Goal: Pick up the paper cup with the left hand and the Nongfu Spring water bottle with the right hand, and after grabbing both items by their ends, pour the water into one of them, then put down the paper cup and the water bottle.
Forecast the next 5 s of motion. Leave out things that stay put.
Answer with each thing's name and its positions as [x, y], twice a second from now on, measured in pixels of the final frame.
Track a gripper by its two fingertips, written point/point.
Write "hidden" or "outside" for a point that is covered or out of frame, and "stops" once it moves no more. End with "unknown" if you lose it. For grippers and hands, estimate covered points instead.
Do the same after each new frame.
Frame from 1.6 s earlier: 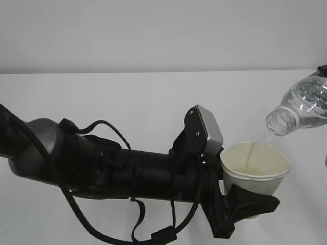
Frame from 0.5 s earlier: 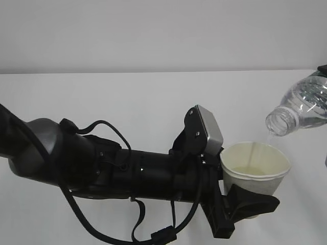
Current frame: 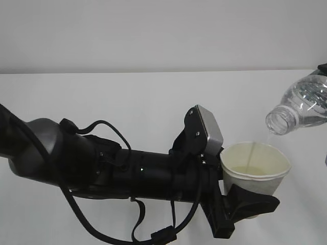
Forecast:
clear water bottle with green label: [307, 102] [307, 102] [307, 102] [307, 103] [307, 103] [307, 103] [307, 103] [307, 103] [307, 103] [307, 102] [308, 94]

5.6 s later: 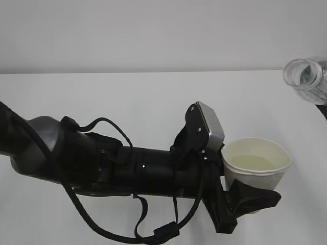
white paper cup: [256, 173] [256, 173] [254, 174] [253, 172] [253, 171] [253, 170] [249, 167] [242, 159] [235, 152] stops
clear water bottle with green label: [312, 81] [316, 64] [322, 71] [321, 87] [322, 105] [320, 110] [314, 106] [307, 109] [301, 112] [293, 109] [285, 106]
robot's left gripper: [265, 173]/[280, 198] [264, 173]/[280, 198] [262, 174]/[277, 198] [261, 172]/[277, 196] [261, 171]/[277, 195] [261, 170]/[277, 194] [258, 167]/[274, 191] [249, 158]/[264, 178] [245, 152]/[260, 172] stops
robot's right gripper: [309, 92]/[326, 65] [307, 88]/outside [312, 78]/outside [316, 76]/outside outside [314, 94]/outside [305, 110]/outside [290, 120]/[312, 118] [277, 122]/[296, 121] [267, 116]/[285, 115] [263, 115]/[281, 114]

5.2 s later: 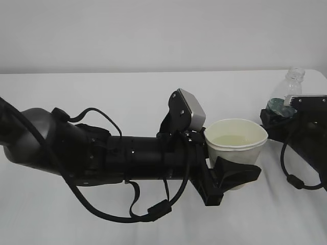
white paper cup: [235, 152] [235, 152] [235, 152] [235, 150] [232, 142] [230, 135] [191, 126] [146, 129] [115, 121] [96, 114] [77, 108]
robot's left gripper: [245, 152]/[260, 172] [245, 152]/[260, 172] [245, 152]/[260, 172] [245, 152]/[260, 172] [244, 150]/[260, 169] [246, 136]/[260, 157] [197, 131]/[211, 145] [150, 128]/[166, 138] [113, 118]/[130, 122] [76, 108]/[95, 110] [79, 109]/[96, 110]
robot's right gripper: [263, 115]/[281, 114] [257, 119]/[283, 117] [267, 124]/[295, 122] [274, 124]/[304, 119] [287, 123]/[319, 115] [288, 122]/[319, 114] stops

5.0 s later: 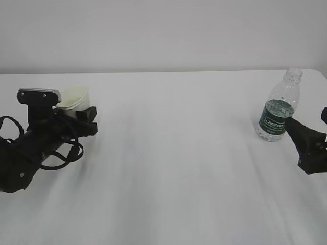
white paper cup: [77, 108] [81, 115] [82, 117] stops
robot's left gripper: [79, 109]/[96, 110] [85, 116]/[102, 118] [85, 117]/[102, 118] [81, 118]/[105, 120] [70, 120]/[96, 122] [63, 134]/[89, 136] [55, 110]/[79, 112] [40, 85]/[67, 87] [27, 59]/[55, 59] [6, 50]/[36, 49] outside/[6, 57]
robot's right gripper: [288, 122]/[320, 112] [288, 122]/[320, 112] [288, 122]/[320, 112] [288, 122]/[320, 112] [288, 122]/[320, 112] [288, 122]/[320, 112] [287, 119]/[320, 109] [283, 90]/[315, 81] [295, 74]/outside [322, 58]/outside outside

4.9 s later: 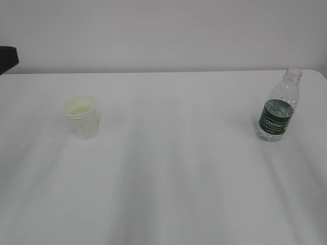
robot's left gripper: outside/[15, 53] outside outside outside outside stops

